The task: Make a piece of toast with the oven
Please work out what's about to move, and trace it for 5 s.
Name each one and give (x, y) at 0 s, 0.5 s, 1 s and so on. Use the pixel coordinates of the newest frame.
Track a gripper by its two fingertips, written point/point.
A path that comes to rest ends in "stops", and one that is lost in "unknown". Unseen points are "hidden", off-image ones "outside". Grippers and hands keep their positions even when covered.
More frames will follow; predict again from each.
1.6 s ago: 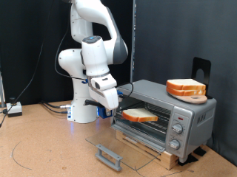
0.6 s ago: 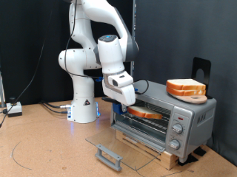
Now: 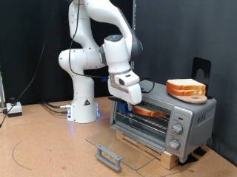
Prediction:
black-handled fork with blue grip block: (126, 106) (113, 108) (98, 109) (94, 106) (105, 94) (115, 79) (123, 73) (137, 71) (144, 75) (146, 79) (147, 82)
gripper: (129, 109)/(124, 107) (118, 111)/(113, 109) (99, 112)/(95, 109) (91, 112)/(87, 108) (107, 97)/(104, 94) (116, 79)/(112, 78) (125, 74)/(121, 72) (139, 74)/(134, 71) (147, 76)/(141, 74) (147, 81)/(142, 78) (152, 81)/(142, 77)

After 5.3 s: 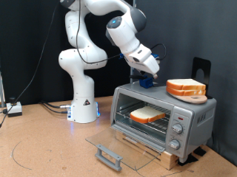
gripper: (154, 78)/(144, 74) (154, 70)/(144, 68) (143, 70)/(135, 68) (125, 77)/(121, 73) (116, 81)/(112, 78) (113, 81)/(118, 71) (110, 83)/(118, 68) (104, 83)/(114, 66) (86, 89)/(97, 71) (70, 98)/(82, 80) (67, 107)/(79, 89)

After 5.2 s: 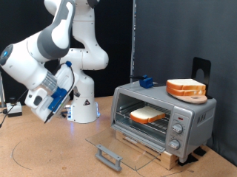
glass oven door with gray handle: (123, 148) (123, 148) (123, 148) (123, 148) (123, 148) (123, 148) (123, 144) (126, 134) (130, 126) (137, 119) (141, 116)
gripper: (65, 115)/(77, 98) (67, 118)/(78, 99) (66, 133)/(77, 115) (64, 142)/(76, 125) (70, 146)/(82, 129) (86, 146)/(95, 129) (95, 136)/(102, 118) (99, 122)/(103, 103) (104, 109)/(107, 90) (111, 100)/(114, 81) (118, 94)/(121, 76)

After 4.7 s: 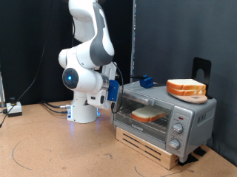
gripper: (114, 97)/(117, 79) (116, 93)/(121, 76) (105, 100)/(113, 83) (101, 97)/(105, 78) (99, 108)/(105, 89) (105, 115)/(111, 95) (110, 120)/(116, 99) (124, 122)/(127, 99) (129, 129)/(133, 106) (140, 143)/(144, 121) (149, 158)/(155, 136)

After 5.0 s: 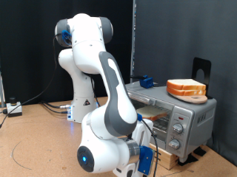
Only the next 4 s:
gripper: (149, 158)/(155, 136) (159, 160)/(163, 139) (168, 158)/(173, 137) (171, 156)/(175, 136) (171, 150)/(173, 142) (173, 146)/(173, 143) (173, 146)/(173, 143) (173, 146)/(173, 143) (171, 149)/(171, 143)

